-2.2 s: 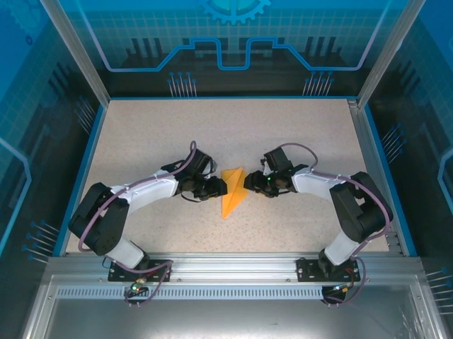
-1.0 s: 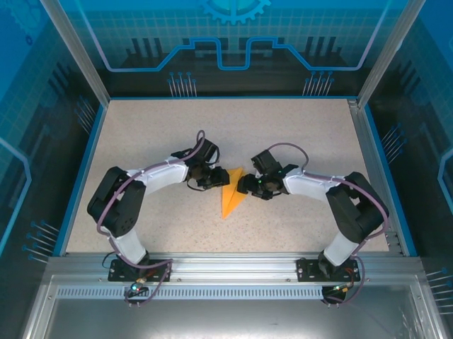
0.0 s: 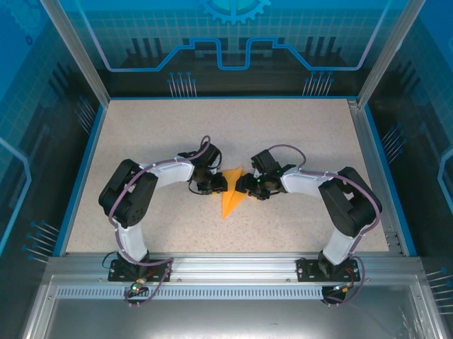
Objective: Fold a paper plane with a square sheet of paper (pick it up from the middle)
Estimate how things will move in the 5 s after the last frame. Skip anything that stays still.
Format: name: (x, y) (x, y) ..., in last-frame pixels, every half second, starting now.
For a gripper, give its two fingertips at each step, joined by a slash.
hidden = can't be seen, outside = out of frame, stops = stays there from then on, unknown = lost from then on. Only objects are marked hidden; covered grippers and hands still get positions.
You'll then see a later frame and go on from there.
orange folded paper: (233, 189) (232, 189) (231, 189) (231, 189) (231, 187) (233, 185) (236, 183) (237, 182) (242, 182) (251, 182) (244, 192)
robot's left gripper: (219, 192)/(224, 191) (219, 192)/(224, 191) (219, 192)/(223, 191) (219, 192)/(223, 191) (218, 193)/(222, 192) (216, 188)/(221, 186) (214, 187)/(220, 185) (212, 186)/(218, 184) (196, 183)/(206, 179) (181, 180)/(192, 172) (172, 180)/(183, 171)
robot's right gripper: (238, 190)/(248, 194) (232, 187)/(243, 191) (230, 184)/(240, 188) (230, 186)/(236, 188) (228, 185)/(230, 185) (230, 182)/(231, 182) (232, 181)/(233, 181) (234, 178)/(235, 178) (243, 179)/(244, 179) (254, 173)/(255, 173) (241, 190)/(248, 186)

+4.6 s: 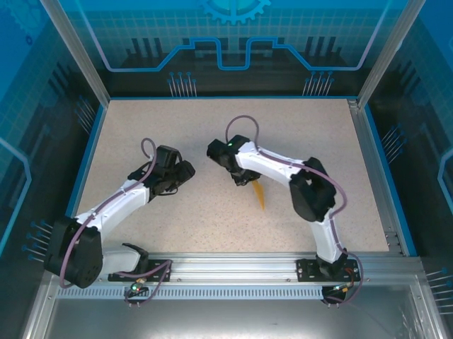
orange folded paper: (253, 182) (241, 194) (241, 195) (241, 195) (241, 195) (244, 194) stops
robot's left gripper: (179, 179)/(190, 171) (172, 180)/(183, 172) (186, 181)/(198, 173) (210, 188)/(220, 181) (212, 190)/(222, 183) (215, 177)/(226, 168) (214, 178)/(226, 170) (221, 182)/(232, 174) (223, 188)/(234, 180) (225, 196)/(236, 189) (228, 200)/(237, 193)
robot's right gripper: (254, 176)/(255, 176) (235, 193)/(246, 188) (241, 175)/(255, 176) (253, 191)/(256, 192) (244, 189)/(246, 190) (249, 192)/(251, 193) (248, 178)/(251, 179) (249, 199)/(251, 199) (253, 203)/(255, 203) stops

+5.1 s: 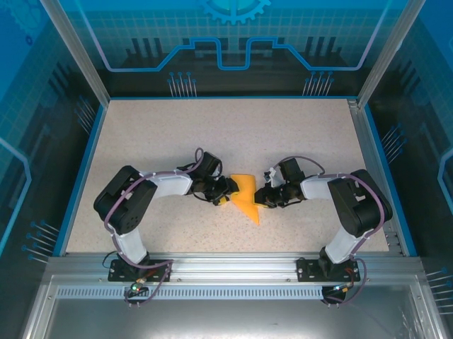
robot's left gripper: (229, 200)/(237, 194) (233, 198)/(240, 192) (234, 186)/(240, 180) (235, 183)/(242, 177) (236, 183)/(243, 177) (237, 184)/(244, 178) (238, 184)/(244, 179) (237, 186)/(237, 186) (233, 182)/(234, 182) stops
robot's right gripper: (254, 202)/(255, 203) (253, 202)/(255, 203) (253, 202)/(255, 203) (253, 202)/(256, 203) (253, 203)/(256, 203) (253, 203)/(256, 203) (253, 203)/(256, 203) (256, 199)/(260, 200) (253, 196)/(263, 192) (243, 214)/(249, 205) (245, 206)/(249, 201)

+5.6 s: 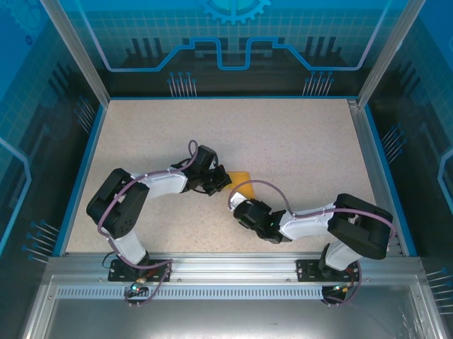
orange folded paper: (243, 194) (243, 194) (243, 191) (242, 191) (241, 192) (238, 189) (235, 190) (233, 191) stops
robot's left gripper: (230, 184)/(230, 184) (230, 184)/(230, 184) (230, 184)/(230, 184) (230, 183)/(230, 183) (228, 185)/(230, 184) (213, 179)/(223, 172) (212, 181)/(222, 174) (212, 182)/(222, 175) (213, 183)/(221, 177) (217, 185)/(224, 180) (219, 187)/(226, 182)
robot's right gripper: (247, 206)/(249, 203) (247, 205)/(249, 203) (248, 204)/(249, 203) (249, 203)/(250, 201) (249, 202)/(249, 202) (249, 198)/(249, 198) (247, 203)/(247, 203) (243, 204)/(243, 204) (237, 203)/(237, 203) (237, 202)/(237, 202) (233, 203)/(233, 203)

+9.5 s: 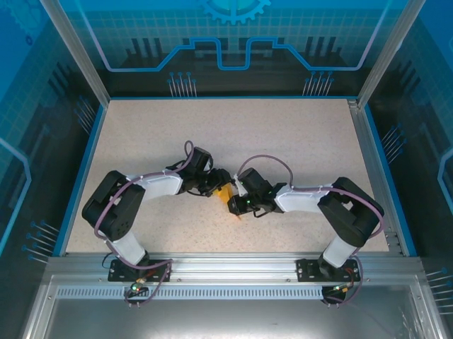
robot's left gripper: (221, 189)/(230, 182) (220, 189)/(230, 182) (220, 188)/(230, 181) (214, 182)/(225, 175) (217, 190)/(227, 183) (218, 191)/(228, 184) (220, 189)/(229, 182) (220, 187)/(230, 181) (219, 183)/(229, 177) stops
robot's right gripper: (230, 207)/(232, 206) (227, 202)/(228, 201) (227, 205)/(227, 205) (225, 204)/(226, 204) (223, 203)/(223, 203) (222, 202)/(223, 203) (223, 203)/(225, 203) (223, 202)/(224, 202) (222, 198)/(222, 198) stops

